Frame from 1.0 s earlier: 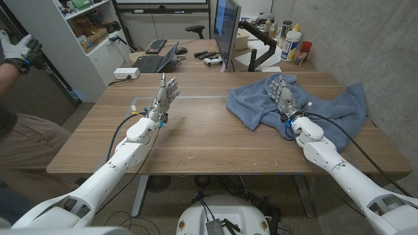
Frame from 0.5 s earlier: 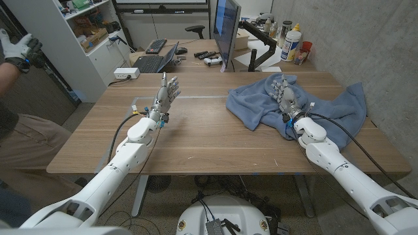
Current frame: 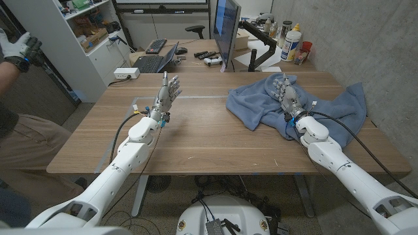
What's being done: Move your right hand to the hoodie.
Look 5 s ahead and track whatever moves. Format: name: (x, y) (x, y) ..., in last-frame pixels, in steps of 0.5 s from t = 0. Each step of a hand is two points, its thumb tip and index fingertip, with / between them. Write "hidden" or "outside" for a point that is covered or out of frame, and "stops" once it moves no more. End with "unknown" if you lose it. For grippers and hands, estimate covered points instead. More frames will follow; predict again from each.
right robot hand: (284, 73)/(276, 79) (284, 72)/(276, 77) (283, 70)/(276, 75) (281, 68)/(275, 73) (278, 67)/(274, 71) (275, 67)/(273, 70) (272, 66)/(273, 69) (270, 66)/(273, 68) (267, 69)/(272, 68) (266, 72)/(271, 68) (265, 76)/(273, 69)
gloved human hand: (1, 29)/(29, 33) (0, 30)/(26, 31) (0, 31)/(24, 30) (0, 34)/(21, 29) (0, 37)/(20, 29) (0, 39)/(19, 29) (0, 42)/(19, 30) (0, 43)/(19, 31) (0, 46)/(22, 33) (1, 48)/(25, 36) (3, 52)/(30, 39)

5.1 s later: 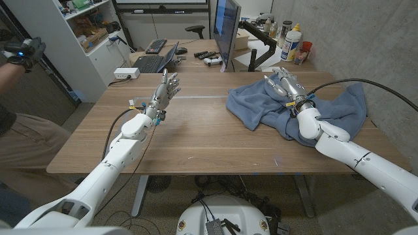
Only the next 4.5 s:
right robot hand: (265, 76)/(273, 69) (264, 80)/(273, 72) (264, 83)/(273, 75) (264, 87)/(273, 79) (263, 91)/(274, 83) (264, 92)/(275, 85) (265, 94)/(276, 87) stops
gloved human hand: (3, 52)/(31, 39) (6, 55)/(36, 42) (9, 59)/(42, 45) (13, 61)/(46, 48) (17, 63)/(50, 50) (18, 65)/(52, 52) (19, 65)/(53, 54) stops

